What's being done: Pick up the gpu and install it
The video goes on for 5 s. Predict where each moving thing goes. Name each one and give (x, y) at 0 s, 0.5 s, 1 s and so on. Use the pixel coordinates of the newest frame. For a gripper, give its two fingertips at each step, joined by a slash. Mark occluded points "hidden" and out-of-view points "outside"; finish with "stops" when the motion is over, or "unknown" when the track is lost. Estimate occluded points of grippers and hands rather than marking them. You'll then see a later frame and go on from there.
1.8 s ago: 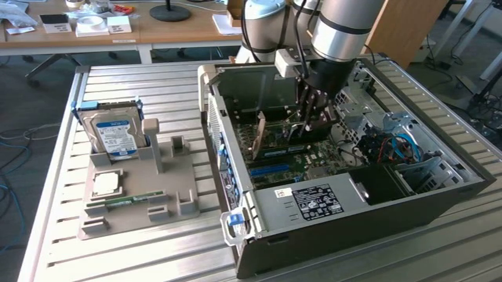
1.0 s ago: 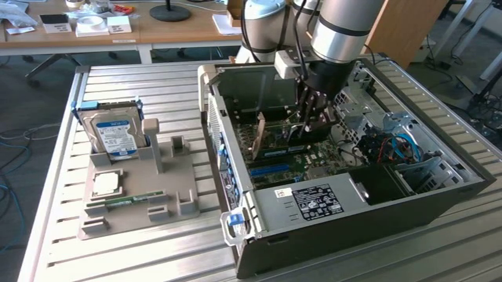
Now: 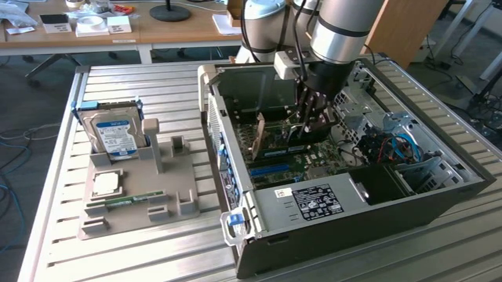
gripper: (299, 130)/(302, 136) (299, 130)/(302, 136) (297, 131)/(300, 137) (297, 131)/(300, 137) (297, 132)/(300, 139) (297, 134)/(300, 140) (297, 135)/(300, 141) (295, 135)/(298, 141) stops

